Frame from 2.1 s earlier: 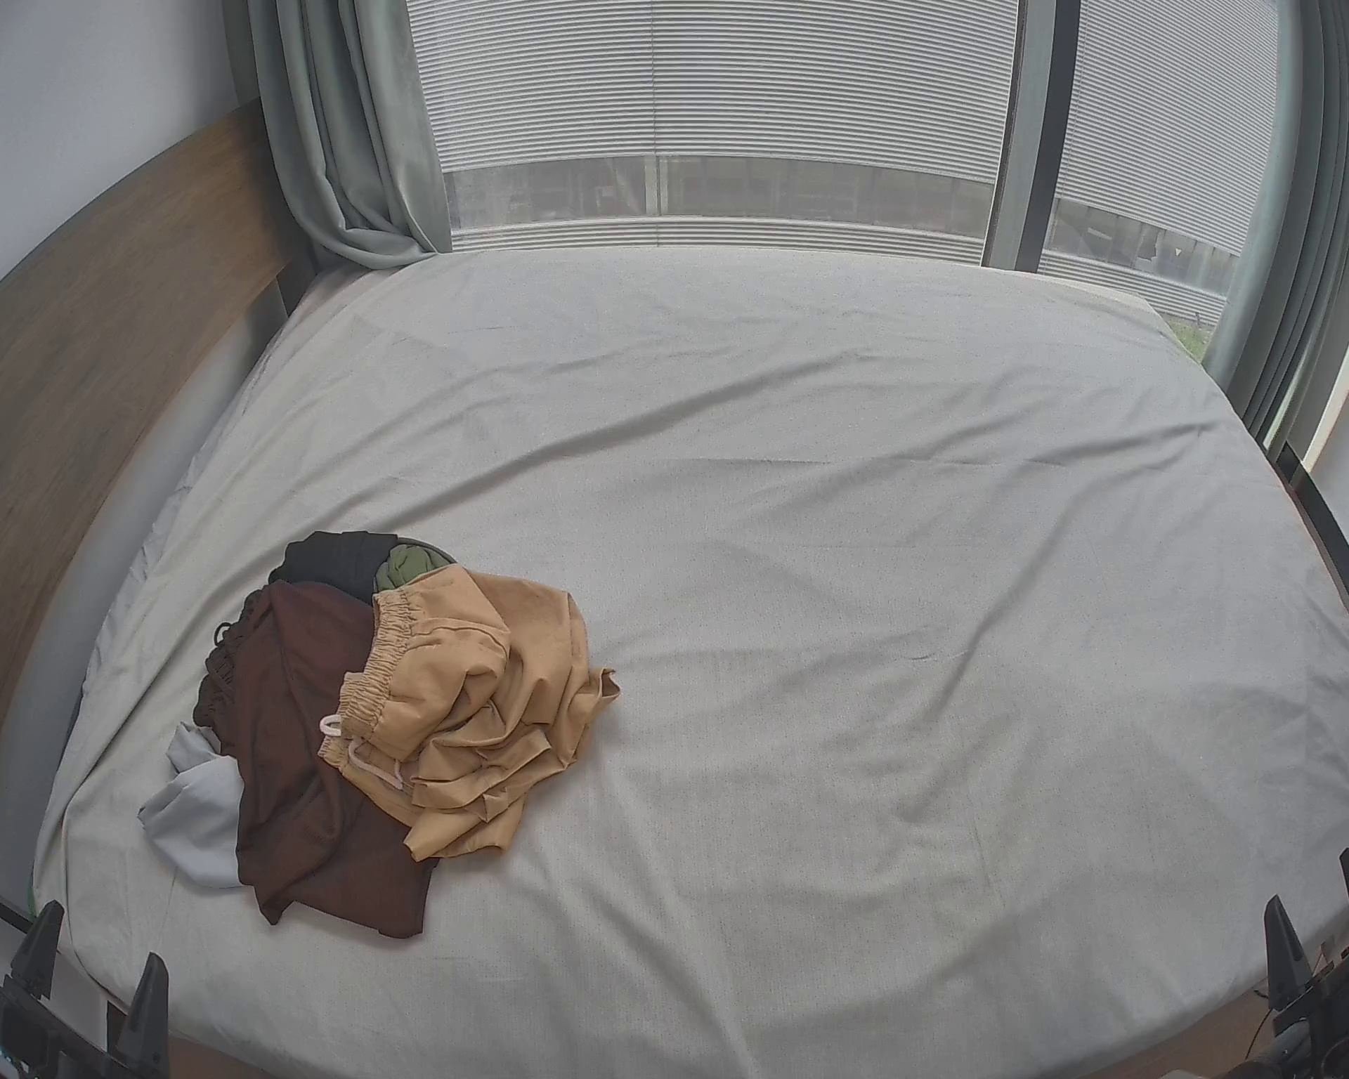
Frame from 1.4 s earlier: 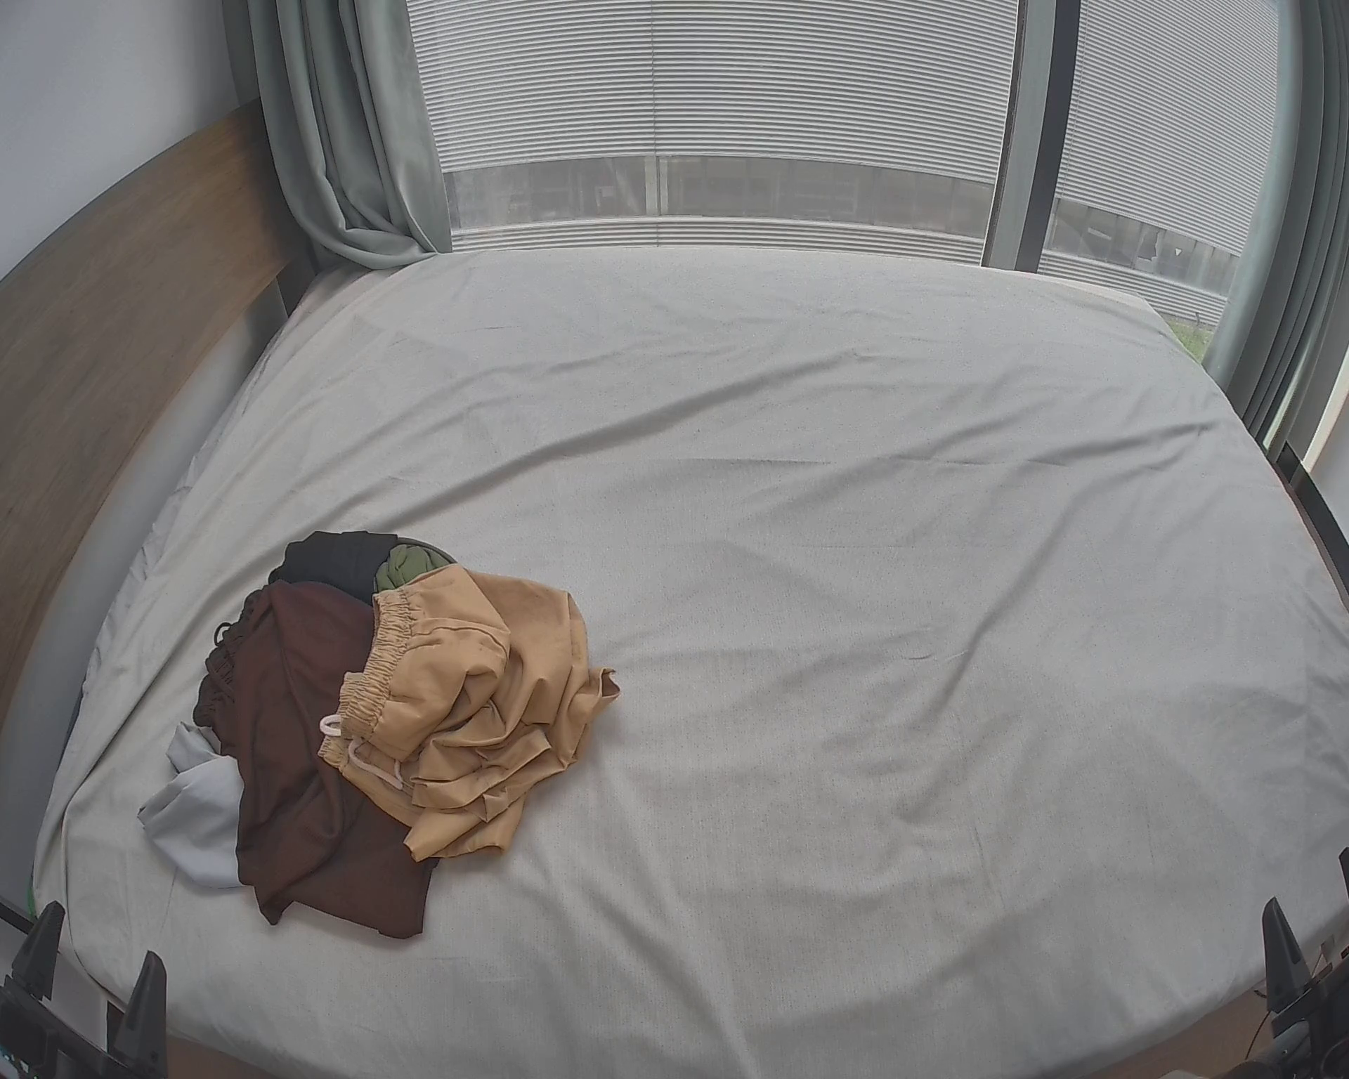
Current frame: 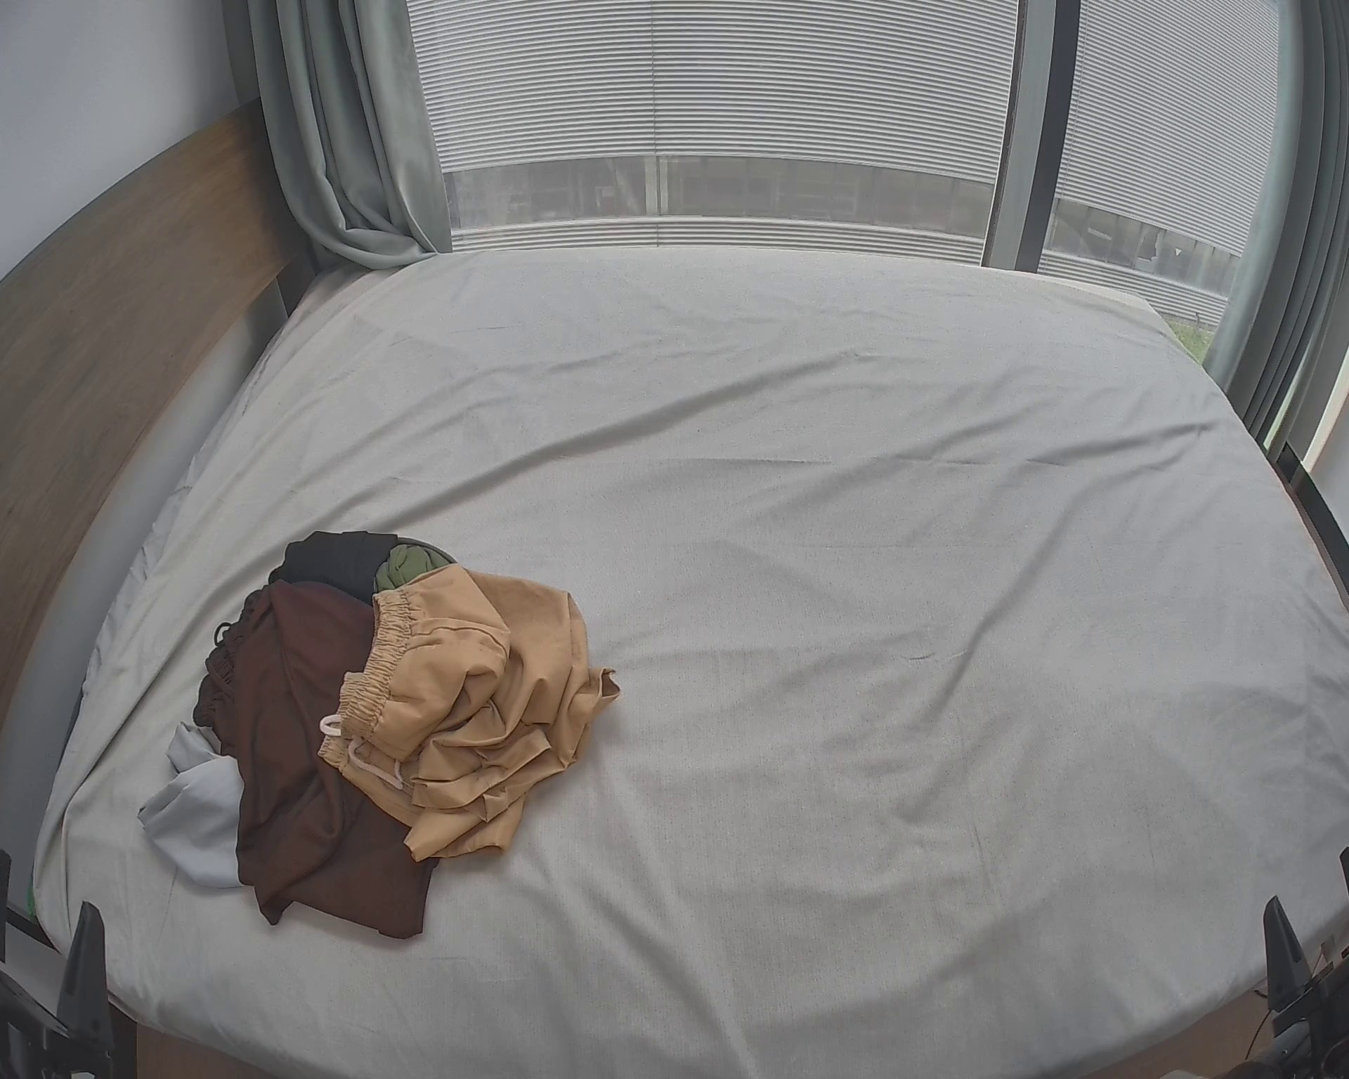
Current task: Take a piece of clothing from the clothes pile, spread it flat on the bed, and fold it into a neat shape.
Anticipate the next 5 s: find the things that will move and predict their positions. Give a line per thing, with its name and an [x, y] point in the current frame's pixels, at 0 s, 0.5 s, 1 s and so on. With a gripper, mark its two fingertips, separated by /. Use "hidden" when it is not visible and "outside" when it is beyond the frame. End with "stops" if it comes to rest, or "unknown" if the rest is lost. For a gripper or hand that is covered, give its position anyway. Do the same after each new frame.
robot's left gripper: [6, 853]/[88, 906] [14, 828]/[91, 886] outside/[56, 818] [28, 648]/[78, 665] [112, 497]/[179, 476] [182, 498]/[258, 465] [218, 544]/[282, 502] [249, 569]/[312, 526] [287, 608]/[348, 568] [320, 625]/[380, 586] [359, 641]/[416, 596]

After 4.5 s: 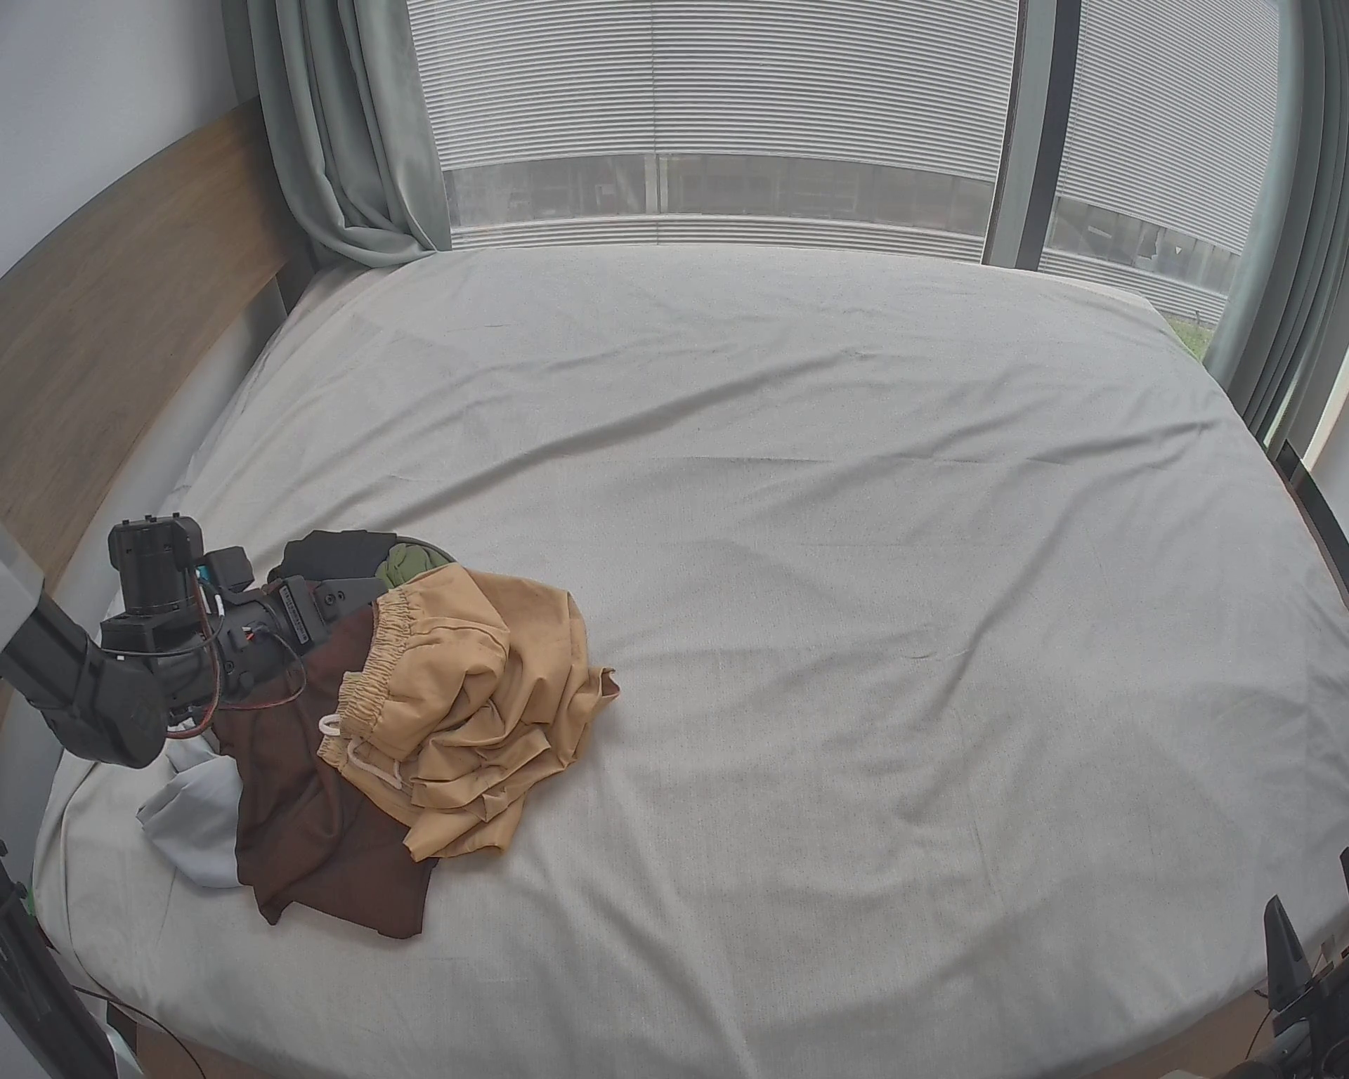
tan drawstring shorts: [470, 706] [470, 706] [470, 706] [470, 704] [471, 704] [472, 704] [472, 703] [473, 697] [476, 683] [498, 674] [534, 671]
robot's left gripper: [320, 625]/[380, 586] [359, 641]/[416, 596] [399, 642]/[451, 592] [426, 620]/[466, 551] [432, 619]/[472, 554] [455, 638]/[497, 581] [478, 628]/[481, 625] [449, 583]/[452, 580] [416, 504]/[417, 501] [419, 469]/[421, 466] [451, 487]/[453, 484]

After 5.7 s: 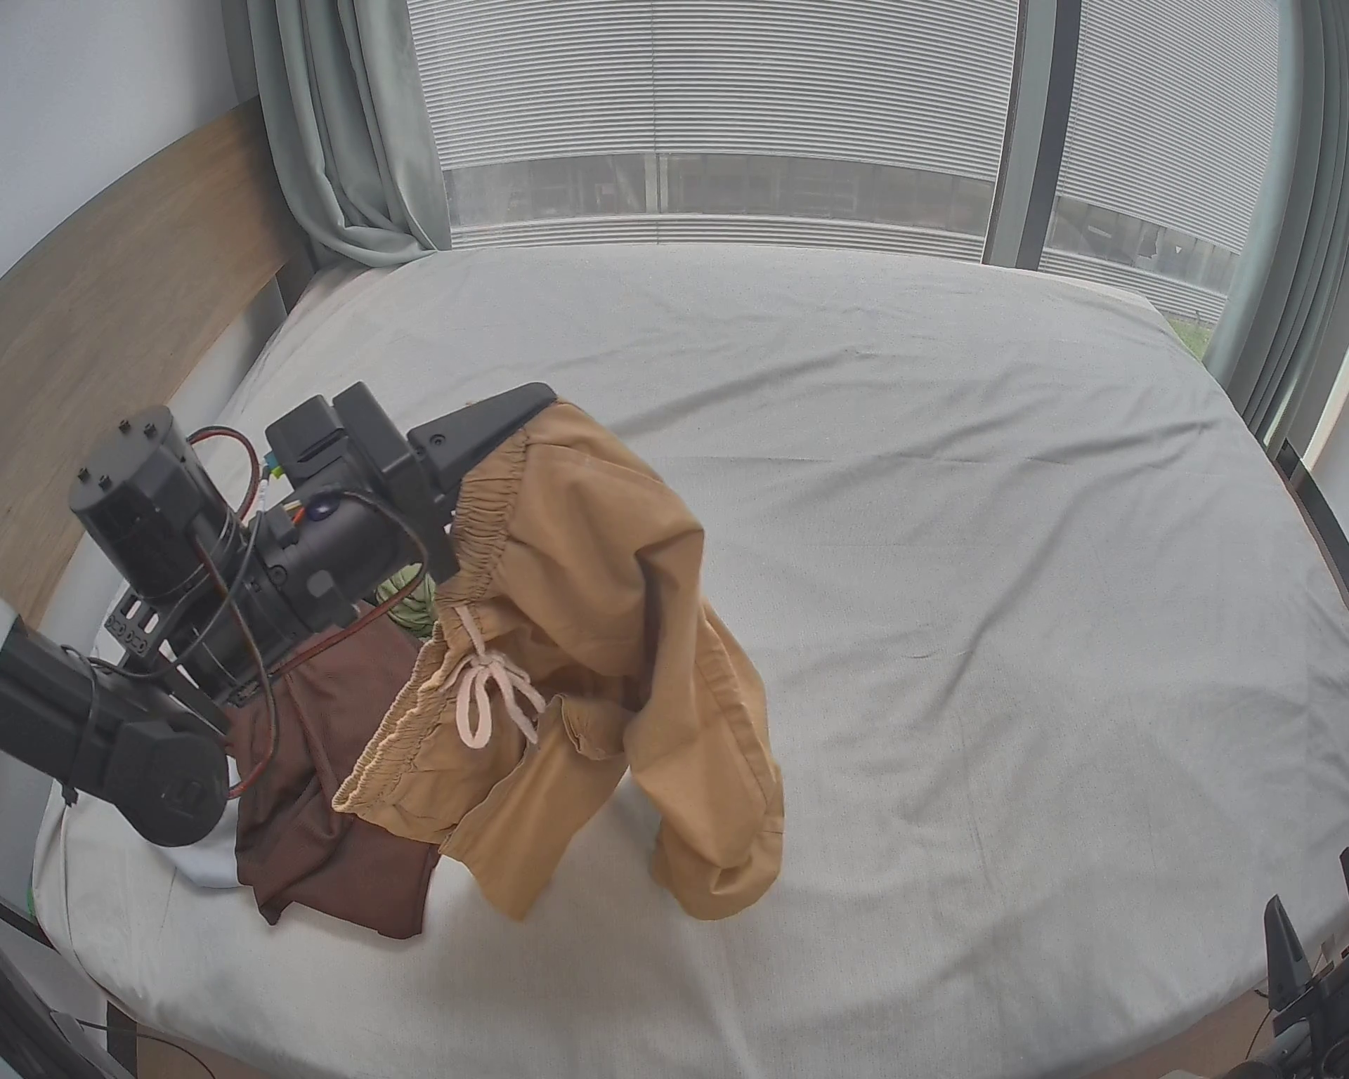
tan drawstring shorts: [584, 666] [694, 676] [803, 685] [876, 694] [852, 698] [778, 699] [704, 699] [688, 718] [687, 733] stops
robot's left gripper: [545, 397]/[545, 390] [706, 368]/[707, 360] [876, 338]/[877, 330] [996, 381]/[998, 373] [1082, 322]/[1083, 311] [854, 343]/[854, 335] [618, 449]/[617, 443] [542, 528]/[543, 524] [526, 611]/[528, 609] [524, 641]/[527, 640] [525, 649]/[527, 648]
robot's right gripper: [1279, 893]/[1347, 848] [1279, 892]/[1347, 848] [1279, 893]/[1347, 848] [1279, 893]/[1347, 848] [1279, 893]/[1347, 848] [1279, 892]/[1347, 848] [1279, 892]/[1347, 848] [1279, 892]/[1347, 848] [1279, 893]/[1347, 848] [1278, 893]/[1347, 847] [1316, 856]/outside

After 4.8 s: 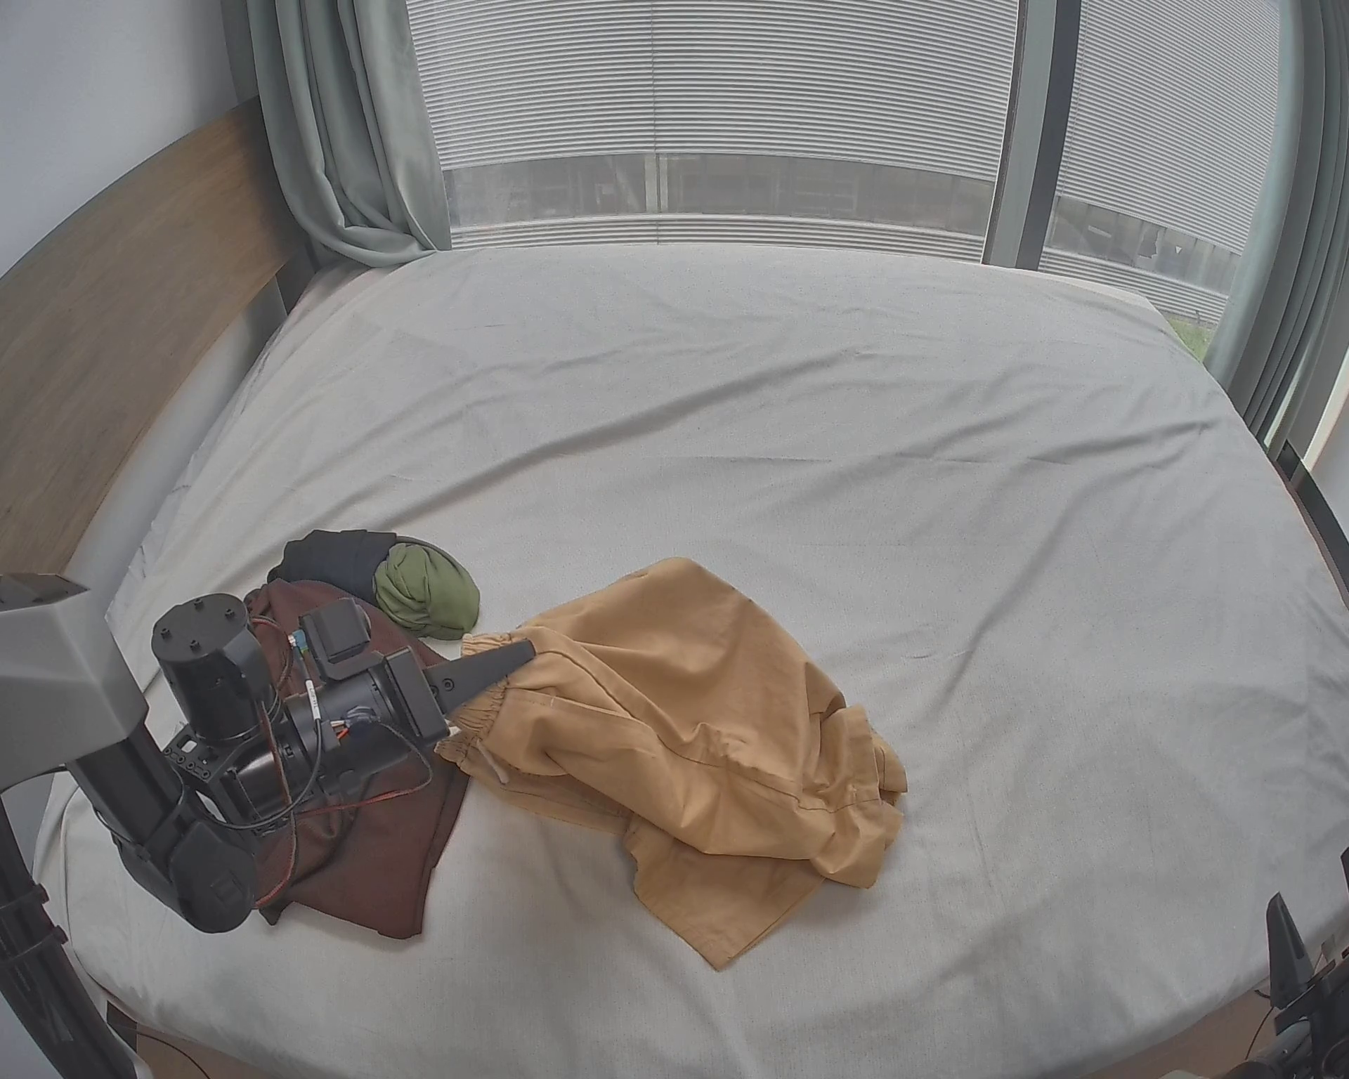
robot's left gripper: [525, 648]/[527, 646] [521, 648]/[523, 647] [509, 645]/[511, 643] [507, 646]/[509, 644] [502, 646]/[504, 644] [498, 649]/[501, 648] stops
robot's right gripper: [1280, 891]/[1348, 848] [1339, 824]/outside [1325, 684]/[1342, 662] [1144, 504]/[1191, 514] [1015, 559]/[1075, 568] [935, 620]/[1000, 631] [888, 695]/[952, 696] [863, 742]/[927, 742] [842, 774]/[906, 775] [822, 784]/[883, 791] [834, 787]/[846, 788]

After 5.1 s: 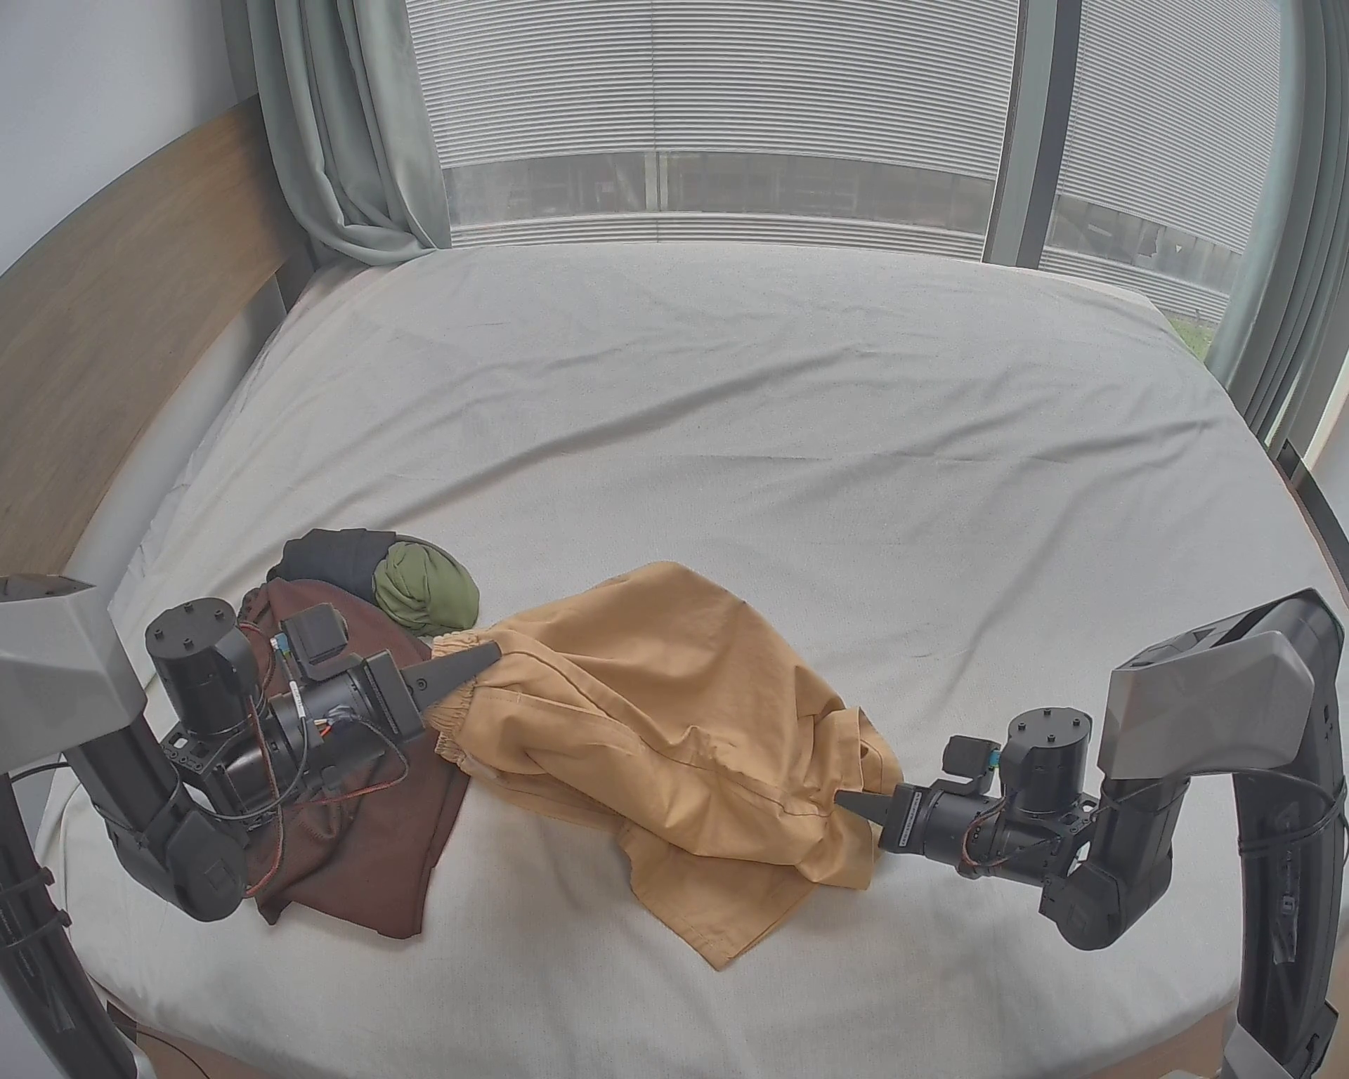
tan drawstring shorts: [679, 740] [685, 740] [694, 738] [687, 740] [679, 744] [677, 744] [681, 737] [685, 730] [693, 718] [702, 707] [710, 699]
robot's left gripper: [491, 649]/[494, 648] [492, 654]/[495, 653] [482, 653]/[485, 652] [475, 650]/[478, 649] [477, 649]/[479, 648] [477, 649]/[480, 648] [477, 648]/[479, 647] [484, 640]/[486, 639] [470, 603]/[472, 602] [458, 579]/[460, 578] [447, 563]/[449, 562]
robot's right gripper: [840, 791]/[843, 791] [896, 763]/[898, 764] [939, 759]/[940, 759] [920, 785]/[921, 786] [862, 811]/[895, 815] [819, 822]/[860, 824] [841, 817]/[844, 817] [876, 743]/[877, 743] [920, 661]/[921, 662] [974, 601]/[974, 602] [1018, 561]/[1018, 562]

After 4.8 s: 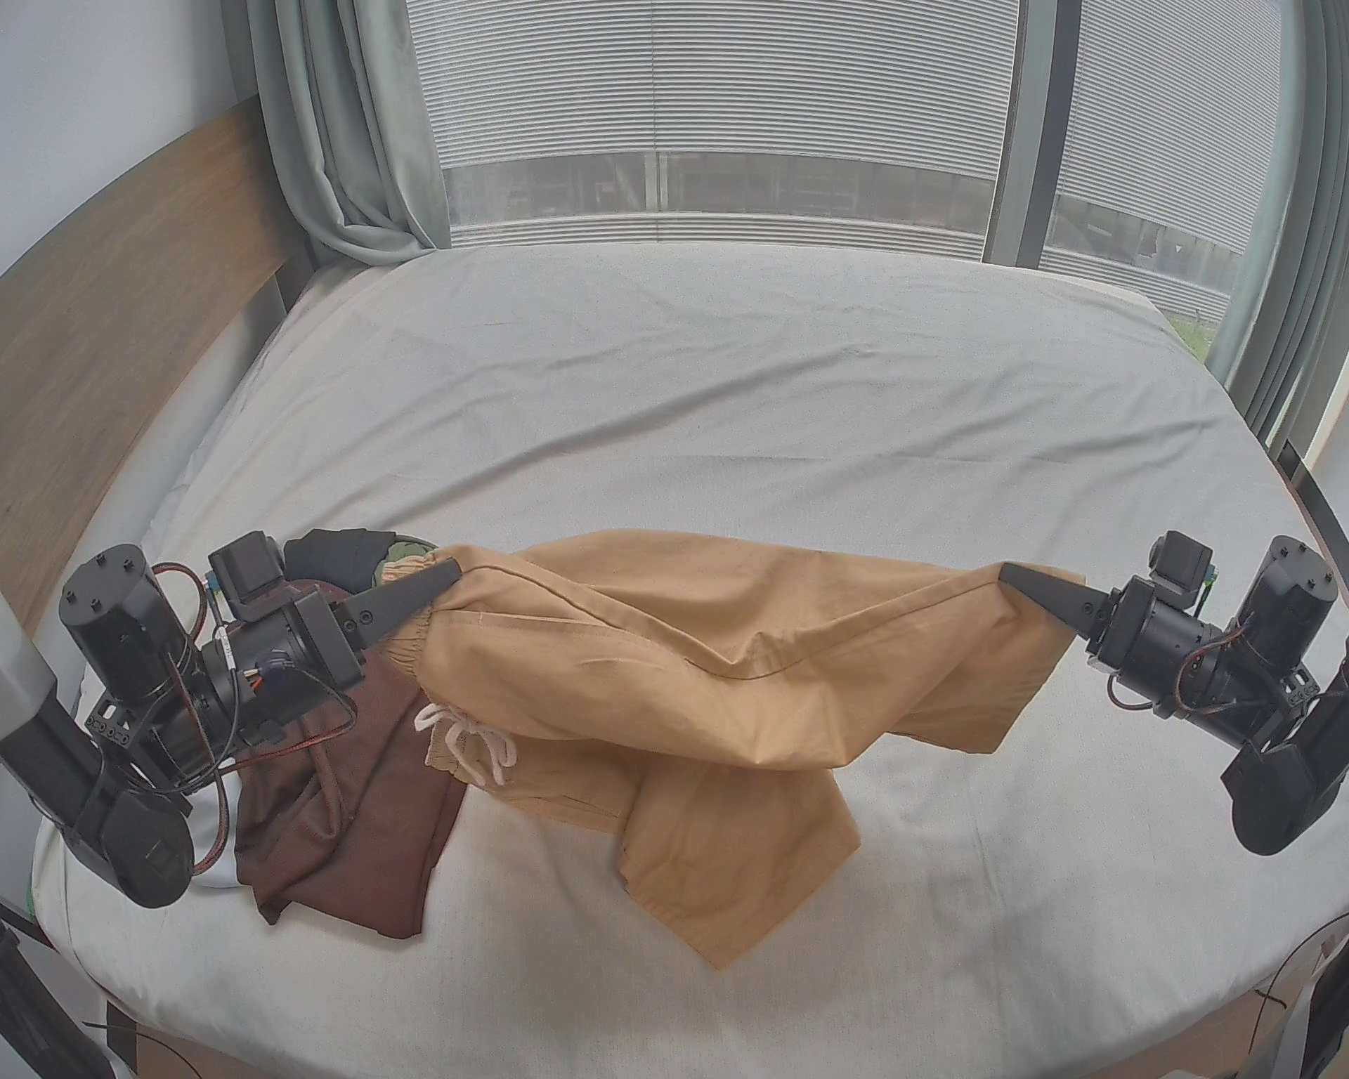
tan drawstring shorts: [708, 702] [713, 695] [715, 690] [717, 686] [717, 684] [717, 681] [715, 677] [715, 668] stops
robot's left gripper: [450, 567]/[452, 567] [438, 553]/[440, 552] [431, 548]/[433, 547] [422, 538]/[424, 537] [412, 528]/[414, 527] [412, 533]/[414, 532] [417, 524]/[418, 523] [433, 500]/[435, 498] [466, 492]/[468, 489] [469, 472]/[471, 470] [476, 481]/[479, 478]
robot's right gripper: [1007, 567]/[1008, 568] [1027, 555]/[1027, 556] [1038, 545]/[1038, 546] [1064, 527]/[1064, 528] [1076, 519]/[1076, 520] [1072, 523]/[1072, 524] [1060, 525]/[1060, 526] [1014, 511]/[1015, 512] [983, 514]/[984, 516] [962, 511]/[963, 513] [952, 511]/[953, 512]

